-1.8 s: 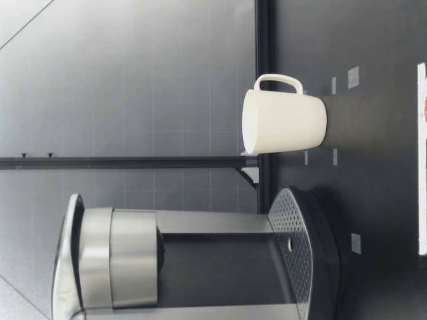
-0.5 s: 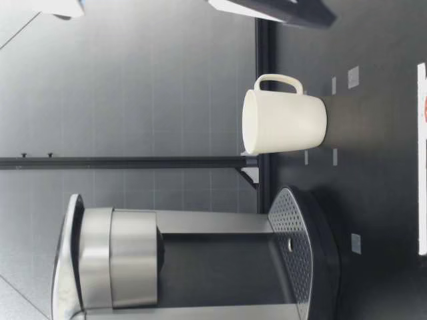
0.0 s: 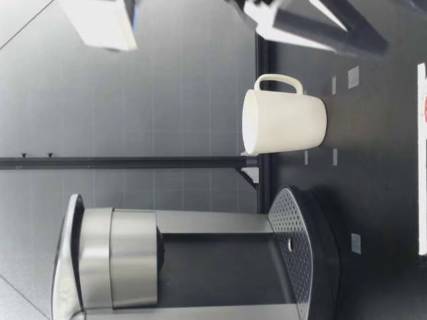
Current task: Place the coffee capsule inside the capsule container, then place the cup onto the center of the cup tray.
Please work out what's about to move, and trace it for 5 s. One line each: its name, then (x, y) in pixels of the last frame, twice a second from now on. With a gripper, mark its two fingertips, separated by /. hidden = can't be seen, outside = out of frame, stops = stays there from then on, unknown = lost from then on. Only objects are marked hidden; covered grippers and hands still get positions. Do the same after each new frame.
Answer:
white coffee capsule with red label: (426, 109) (426, 109) (426, 109) (426, 115) (426, 126) (365, 136) (289, 145) (260, 138) (263, 128) stops
right gripper: (426, 10)/(386, 51) (426, 42)/(418, 75) (426, 74)/(426, 99) (426, 108)/(426, 126) (426, 118)/(425, 135) (360, 130)/(358, 138) (275, 144)/(276, 140) (246, 138)/(247, 132) (251, 127)/(253, 123) (250, 125)/(252, 121) (247, 125)/(249, 121)
left gripper: outside outside outside outside outside outside (106, 292)/(104, 295) (103, 264)/(88, 265) (95, 232)/(81, 232) (85, 223)/(79, 223) (71, 224)/(66, 224)

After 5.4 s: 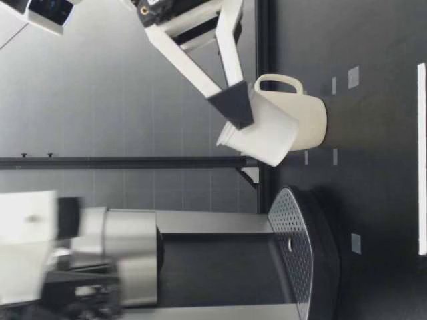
white coffee capsule with red label: (260, 127) (242, 141) (158, 161) (75, 180) (31, 196) (45, 207) (60, 217) (74, 225) (85, 229) (93, 233) (95, 235)
silver coffee machine lid: (70, 261) (51, 263) (43, 267) (35, 270) (30, 272) stops
right gripper: (246, 125)/(248, 121) (227, 137)/(230, 133) (141, 158)/(148, 153) (54, 179)/(67, 173) (10, 197)/(25, 190) (29, 210)/(41, 202) (48, 223)/(58, 215) (64, 232)/(72, 224) (76, 237)/(82, 228) (78, 241)/(86, 226) (53, 213)/(61, 200)
left gripper: (41, 225)/(37, 225) (3, 244)/(0, 244) outside outside outside outside outside outside outside outside outside

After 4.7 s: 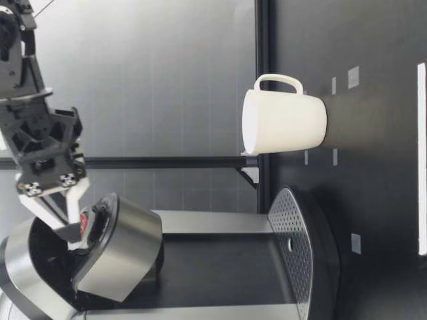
silver coffee machine lid: (30, 272) (30, 272) (30, 272) (30, 272) (59, 262) (62, 262) (68, 261) (78, 260) (81, 260) stops
right gripper: (75, 241)/(85, 223) (38, 195)/(44, 185) (0, 148)/(3, 147) (0, 107)/(0, 112) (0, 87)/(0, 95) (0, 86)/(0, 94) (0, 90)/(2, 95) (0, 97)/(6, 97) (45, 103)/(51, 97) (104, 76)/(102, 81) (183, 67)/(177, 78)
left gripper: outside outside outside outside outside (9, 269)/(13, 270) (10, 244)/(15, 246) (11, 203)/(17, 205) (16, 211)/(21, 213) outside outside

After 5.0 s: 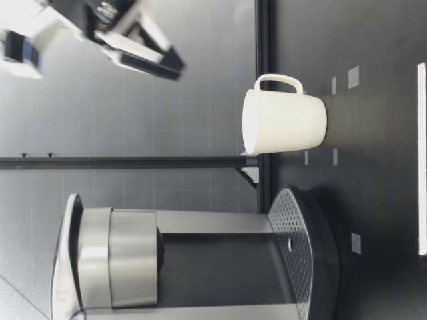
cream mug: (284, 119) (284, 119) (284, 119) (283, 119) (282, 121) (270, 133) (232, 180) (241, 216) (248, 228) (254, 237) (255, 239)
right gripper: (183, 67)/(177, 78) (233, 79)/(223, 88) (255, 81)/(244, 89) (273, 82)/(263, 88) (276, 85)/(270, 90) (269, 97)/(266, 100) (234, 143)/(231, 144) (244, 181)/(242, 183) (250, 193)/(248, 194) (256, 201)/(254, 203) (239, 184)/(236, 185)

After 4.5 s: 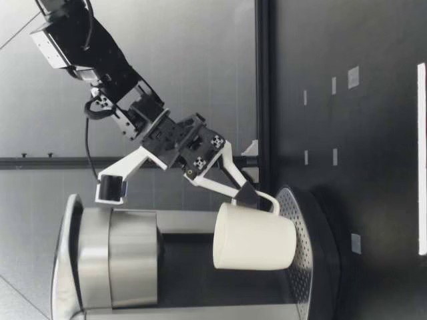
right gripper: (256, 201)/(254, 203) (239, 184)/(236, 185) (222, 166)/(218, 167) (206, 147)/(202, 147) (200, 125)/(197, 124) (203, 127)/(201, 125) (204, 126)/(202, 124) (205, 125)/(203, 124) stops
left gripper: outside outside outside outside (31, 264)/(33, 268) (43, 258)/(45, 262) (49, 255)/(50, 259) (49, 248)/(50, 252) (48, 236)/(50, 240) (55, 234)/(57, 238) (54, 234)/(56, 238)

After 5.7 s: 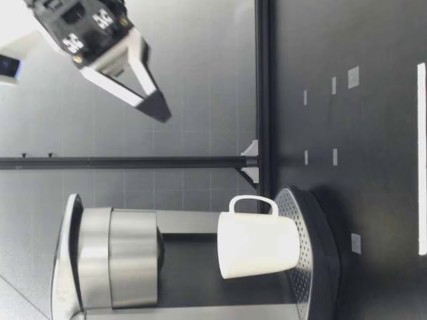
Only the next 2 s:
right gripper: (166, 120)/(168, 117) (81, 105)/(88, 102) (8, 75)/(18, 72) outside outside

